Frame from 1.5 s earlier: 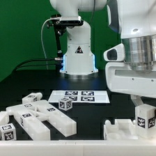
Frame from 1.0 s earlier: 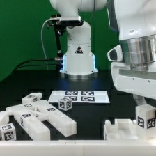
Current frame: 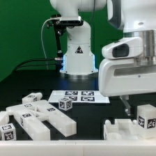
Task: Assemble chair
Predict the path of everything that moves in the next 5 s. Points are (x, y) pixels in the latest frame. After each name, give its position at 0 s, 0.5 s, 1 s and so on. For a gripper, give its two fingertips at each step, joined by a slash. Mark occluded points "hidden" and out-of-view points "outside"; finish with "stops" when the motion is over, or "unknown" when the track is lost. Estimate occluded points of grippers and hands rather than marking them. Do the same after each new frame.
gripper: (134, 114)/outside (141, 112)/outside (144, 111)/outside (142, 111)/(155, 112) (132, 112)/outside (135, 117)/outside (141, 114)/(154, 112) (140, 113)/(154, 115) (142, 113)/(155, 116) (139, 109)/outside (133, 114)/outside

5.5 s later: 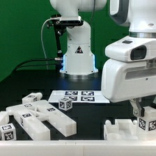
white chair leg: (148, 125) (148, 124) (147, 124) (147, 124) (147, 124) (147, 124) (148, 125) (136, 123) stops
white chair seat: (130, 133) (130, 133) (130, 132) (130, 132) (130, 132) (130, 132) (130, 132) (119, 129) (120, 131) stops
gripper: (139, 116)/(155, 111) (139, 113)/(153, 112) (142, 112)/(155, 114) (133, 112)/outside (133, 115)/outside (138, 117)/(154, 110) (141, 115)/(154, 114) (133, 112)/(146, 115) (124, 111)/(147, 118) (115, 97)/(146, 102) (115, 99)/(146, 104)

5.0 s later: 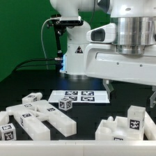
white chair leg: (32, 98) (32, 98) (32, 98) (32, 98) (32, 98) (32, 98) (32, 98) hidden hidden hidden (37, 91)
white chair backrest: (41, 118) (41, 118) (41, 118) (41, 118) (41, 118) (41, 118) (41, 118) (41, 117) (37, 114) (38, 116) (40, 119)
gripper: (115, 99)/(146, 104) (94, 93)/(125, 95) (73, 92)/(102, 94) (59, 89)/(85, 91) (33, 87)/(56, 87) (24, 92)/(45, 92) (21, 94)/(42, 94) (18, 99)/(37, 100) (21, 99)/(39, 100) (24, 99)/(36, 100) (30, 90)/(39, 90)

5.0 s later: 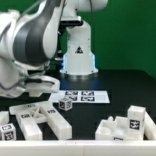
white chair leg: (37, 91) (46, 77) (58, 79) (72, 82) (83, 86) (89, 93) (97, 100) (103, 107) (106, 113) (105, 116) (103, 117)
gripper: (30, 90)/(39, 90) (38, 75)/(48, 75) (50, 76)/(61, 75) (71, 72)/(83, 72) (72, 73)/(85, 73) (99, 79)/(113, 78) (97, 84)/(110, 83) (97, 95)/(111, 95) (101, 102)/(114, 102) (100, 103)/(113, 103) (92, 103)/(121, 103)

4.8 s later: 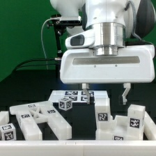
white chair leg: (136, 122) (136, 122) (136, 122) (139, 122) (145, 120) (145, 121) stops
white chair seat: (120, 130) (120, 130) (120, 130) (122, 130) (128, 130) (128, 132) stops
white chair leg: (103, 117) (103, 117) (103, 117) (106, 117) (111, 118) (113, 119) (114, 120) (114, 120) (113, 120) (113, 120) (114, 121)
gripper: (99, 104)/(114, 103) (93, 104)/(123, 104) (92, 106)/(118, 106) (99, 106)/(112, 107) (105, 105)/(113, 109) (114, 105)/(118, 109) (104, 105)/(130, 110) (100, 108)/(131, 109) (109, 108)/(122, 110) (117, 108)/(122, 112) (115, 107)/(127, 113)

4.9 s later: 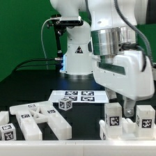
gripper: (116, 108)/(123, 113) (108, 108)/(134, 112) (104, 111)/(136, 111) (111, 110)/(124, 112) (115, 110)/(121, 113) (110, 110)/(125, 112) (100, 111)/(131, 112) (105, 112)/(124, 112) (107, 111)/(117, 114) (109, 111)/(112, 115) (104, 111)/(129, 116)

